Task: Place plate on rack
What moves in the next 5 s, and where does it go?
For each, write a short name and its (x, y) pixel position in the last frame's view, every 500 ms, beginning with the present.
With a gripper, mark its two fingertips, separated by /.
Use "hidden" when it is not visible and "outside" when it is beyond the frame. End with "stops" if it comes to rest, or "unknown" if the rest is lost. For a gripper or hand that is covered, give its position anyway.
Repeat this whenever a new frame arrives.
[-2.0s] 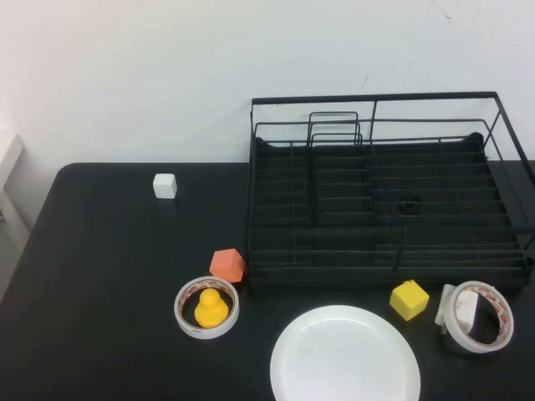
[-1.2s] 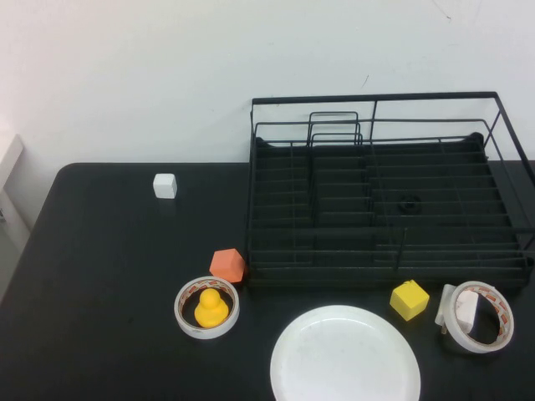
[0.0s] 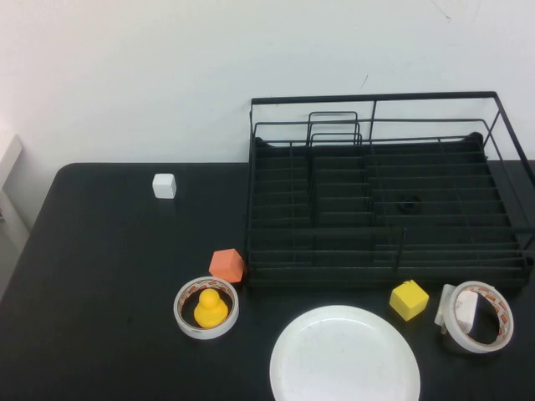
white plate: (345, 368) (345, 368) (345, 368) (345, 368) (345, 368) (346, 367) (356, 365) (367, 368) (391, 396) (382, 388) (387, 343)
robot's left gripper: outside outside (92, 281)/(92, 281) (196, 317)/(198, 318) (239, 332)/(269, 330) (252, 364)/(281, 360) (271, 358)/(298, 355) (308, 373)/(309, 373) (329, 397)/(329, 397) (297, 387)/(298, 388) (294, 319)/(294, 319)
robot's right gripper: outside outside outside outside outside outside outside outside outside outside (444, 325)/(453, 296)

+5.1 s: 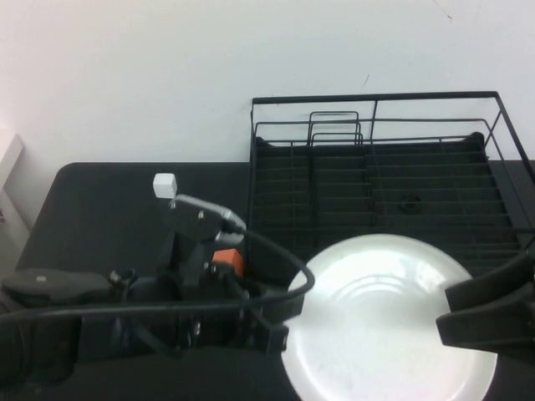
white plate: (390, 333) (390, 288) (361, 275) (359, 259) (365, 239) (372, 165) (365, 141) (355, 132) (344, 123) (346, 135) (347, 146)
robot's left gripper: (297, 303)/(298, 304) (299, 257)/(300, 257) (271, 243)/(272, 243) (269, 241)/(270, 241) (279, 217)/(279, 218) (228, 183)/(260, 191) (151, 183)/(152, 183) (233, 395)/(233, 395) outside outside outside
robot's right gripper: (439, 327)/(447, 302) (437, 315)/(443, 300) (438, 255)/(442, 237) (439, 226)/(460, 197) (414, 254)/(418, 244) (419, 174)/(423, 167) (416, 39)/(420, 28) (379, 82)/(382, 75) (378, 115)/(381, 108) (379, 126)/(383, 116) (385, 112)/(398, 93)

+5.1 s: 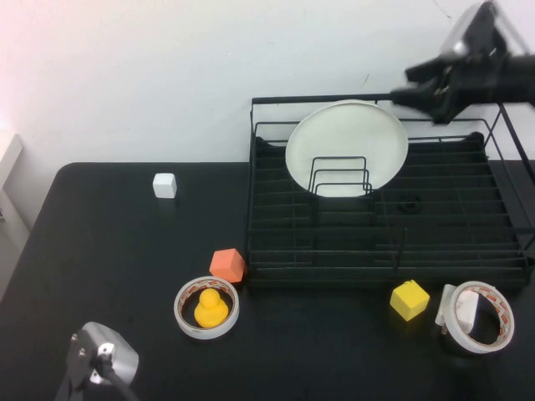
robot's left gripper: outside (198, 372)/(198, 372) (23, 302)/(23, 302) outside outside outside outside outside outside outside outside
robot's right gripper: (395, 94)/(408, 74) outside outside outside outside outside outside outside outside stops

